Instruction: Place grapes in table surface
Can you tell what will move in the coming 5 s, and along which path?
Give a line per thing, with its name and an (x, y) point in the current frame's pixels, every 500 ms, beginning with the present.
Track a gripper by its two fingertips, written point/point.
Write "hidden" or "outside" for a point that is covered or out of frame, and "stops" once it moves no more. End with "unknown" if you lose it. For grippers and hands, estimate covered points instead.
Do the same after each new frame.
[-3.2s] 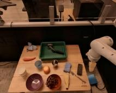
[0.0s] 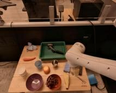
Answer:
robot's right gripper: (76, 75)/(69, 61) (71, 75)/(63, 62) (69, 75)/(60, 63) (68, 75)/(58, 64) (68, 74)/(58, 63) (67, 73)/(57, 63) (67, 73)/(56, 63) (67, 73)/(56, 63) (67, 72)/(55, 63) (67, 72)/(55, 63) (66, 72)/(54, 64)

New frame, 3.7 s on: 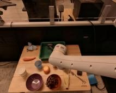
bunch of dark grapes: (52, 82) (52, 82) (52, 82) (52, 82) (52, 82) (52, 82) (52, 83) (51, 83) (52, 83) (53, 82) (55, 80)
robot's right gripper: (67, 72)/(56, 63) (67, 72)/(55, 63) (67, 72)/(55, 63) (65, 73)/(53, 66) (60, 80)/(47, 72) (56, 86)/(43, 77) (55, 86)/(42, 78) (55, 86)/(43, 79) (57, 86)/(45, 79) (57, 87)/(45, 80) (54, 85)/(49, 82)

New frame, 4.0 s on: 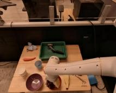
bunch of dark grapes: (52, 83) (53, 82) (55, 80) (56, 79) (58, 78) (60, 76) (61, 75) (63, 74) (64, 72) (65, 71) (66, 70)
robot's right gripper: (57, 86)/(45, 79) (57, 87)/(45, 80) (54, 85)/(49, 82) (52, 83)/(52, 82) (54, 79)/(52, 77) (56, 77)/(54, 76) (58, 74)/(57, 74) (61, 72)/(60, 71) (63, 71)/(62, 70) (65, 69)/(64, 69) (67, 69)/(66, 68)

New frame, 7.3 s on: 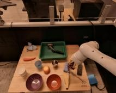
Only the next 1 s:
bunch of dark grapes: (71, 65) (72, 64) (73, 62)
robot's right gripper: (70, 65)/(70, 64) (71, 61)/(70, 61) (72, 60)/(71, 59)

